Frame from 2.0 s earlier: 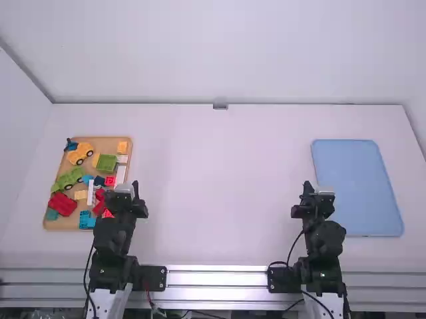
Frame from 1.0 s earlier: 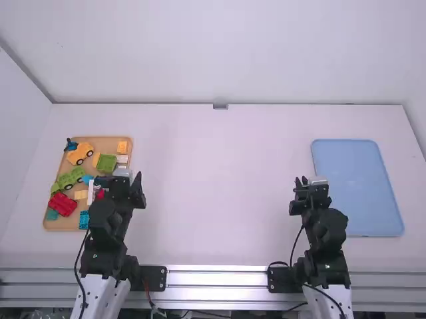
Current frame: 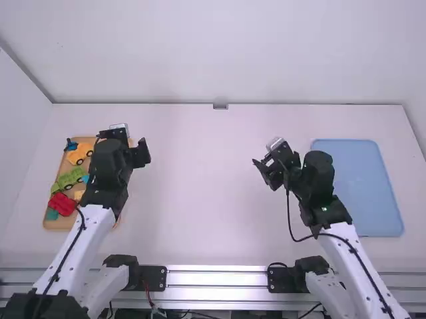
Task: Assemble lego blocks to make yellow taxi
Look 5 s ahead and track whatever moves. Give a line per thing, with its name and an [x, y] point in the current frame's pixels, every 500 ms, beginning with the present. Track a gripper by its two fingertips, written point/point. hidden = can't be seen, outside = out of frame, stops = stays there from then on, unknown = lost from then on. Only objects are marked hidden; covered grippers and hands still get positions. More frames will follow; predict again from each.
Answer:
yellow lego car base: [81, 154] [81, 154] hidden [81, 154] [81, 154] [81, 154] [81, 154] [81, 153] [81, 153] [84, 145] [94, 127]
robot's left gripper: [117, 144]/[143, 140] [97, 148]/[123, 136] [64, 155]/[90, 137] [41, 171]/[62, 147] [37, 149]/[60, 131] [53, 154]/[78, 147] [65, 151]/[85, 159] [70, 153]/[86, 163] [73, 159]/[85, 166] [77, 157]/[88, 161] [85, 132]/[96, 140]
robot's right gripper: [252, 159]/[265, 148] [219, 158]/[227, 136] [196, 157]/[199, 132] [187, 160]/[187, 134] [187, 160]/[187, 133] [187, 160]/[187, 134] [187, 160]/[187, 134] [185, 161]/[185, 135] [186, 161]/[185, 134] [188, 159]/[188, 133] [195, 152]/[198, 128]

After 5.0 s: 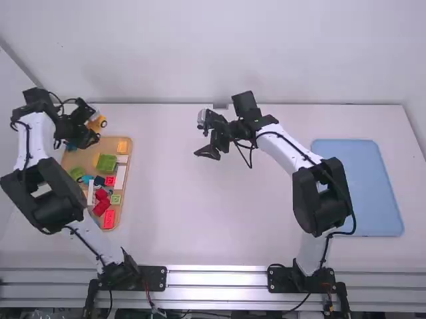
yellow lego car base: [94, 127] [179, 167] [210, 188] [216, 191] stops
robot's left gripper: [85, 132]/[96, 140] [167, 160]/[169, 174] [202, 180]/[201, 193] [207, 182]/[206, 198] [203, 180]/[201, 204] [164, 135]/[175, 158] [110, 127]/[138, 122] [70, 164]/[92, 144] [59, 196]/[66, 168] [68, 208]/[73, 185] [75, 201]/[80, 182]
robot's right gripper: [195, 152]/[198, 128] [216, 153]/[221, 127] [232, 163]/[240, 134] [233, 165]/[240, 136] [229, 159]/[236, 129] [218, 154]/[225, 128] [198, 149]/[200, 121] [188, 153]/[190, 124] [192, 151]/[195, 122] [193, 153]/[196, 125] [194, 154]/[196, 126]

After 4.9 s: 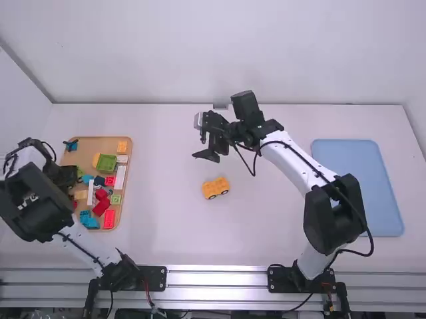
pale yellow lego brick: [81, 195] [81, 195] [81, 195] hidden [78, 186] hidden hidden [185, 189] stops
robot's left gripper: [72, 202]/[76, 183] [79, 204]/[82, 187] [82, 204]/[84, 193] [83, 203]/[84, 196] [72, 188]/[77, 182] [140, 157]/[148, 158] [180, 179]/[183, 185] [183, 189]/[183, 196] [182, 181]/[183, 203] [177, 178]/[179, 201] [173, 171]/[182, 192]
robot's right gripper: [194, 154]/[196, 125] [196, 152]/[199, 124] [196, 151]/[199, 123] [196, 151]/[199, 123] [199, 149]/[203, 122] [207, 148]/[211, 122] [220, 152]/[223, 126] [221, 154]/[224, 128] [217, 157]/[218, 131] [218, 156]/[220, 130] [222, 152]/[226, 127]

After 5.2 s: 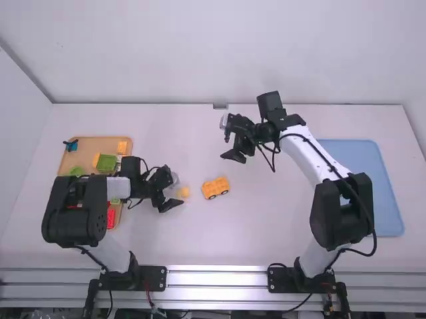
pale yellow lego brick: [183, 192] [183, 192] [183, 192] [183, 192] [184, 190] [185, 185] [192, 177] [198, 182] stops
robot's left gripper: [176, 179]/[183, 201] [179, 180]/[184, 203] [181, 182]/[184, 199] [182, 185]/[184, 198] [184, 186]/[186, 196] [183, 183]/[185, 190] [195, 176]/[197, 183] [199, 179]/[201, 186] stops
robot's right gripper: [222, 155]/[226, 129] [223, 168]/[221, 141] [221, 170]/[219, 142] [221, 171]/[219, 143] [221, 171]/[219, 144] [226, 172]/[224, 144] [228, 191]/[226, 164] [222, 200]/[217, 176] [217, 200]/[211, 176] [217, 200]/[212, 179] [215, 193]/[213, 179]

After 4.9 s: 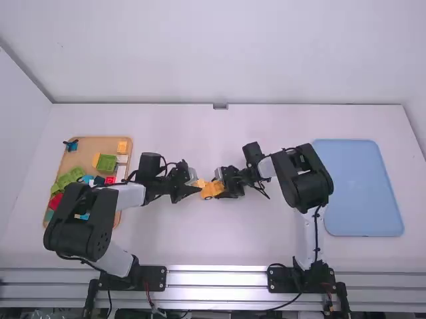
pale yellow lego brick: [198, 184] [201, 183] [203, 182] [205, 181] [206, 181] [208, 183] stops
robot's left gripper: [199, 182]/[201, 188] [201, 172]/[203, 179] [205, 175]/[206, 182] [206, 179]/[207, 186] [207, 178]/[207, 185] [208, 180]/[209, 187] [208, 183]/[209, 190] stops
robot's right gripper: [216, 195]/[213, 181] [216, 183]/[217, 170] [216, 194]/[217, 177] [216, 197]/[217, 175] [215, 193]/[216, 174] [215, 195]/[215, 181] stops

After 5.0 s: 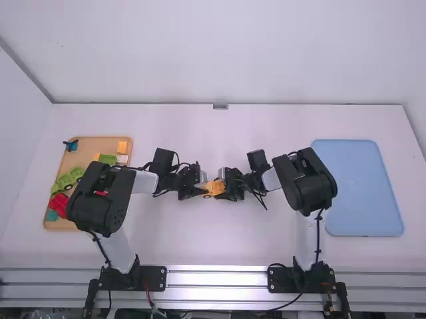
robot's left gripper: [207, 183]/[208, 192] [208, 183]/[208, 189] [208, 180]/[208, 193] [208, 182]/[208, 183] [208, 185]/[208, 185] [207, 187]/[207, 187] [199, 151]/[199, 152] [175, 132]/[192, 148] [135, 134]/[159, 138] [94, 159]/[122, 146] [62, 183]/[85, 161]
robot's right gripper: [215, 195]/[215, 181] [215, 195]/[215, 181] [215, 195]/[214, 181] [215, 196]/[214, 182] [215, 196]/[214, 182] [214, 197]/[214, 183] [215, 195]/[215, 179] [226, 195]/[229, 172] [226, 165]/[232, 138] [203, 153]/[207, 125] [193, 156]/[196, 127]

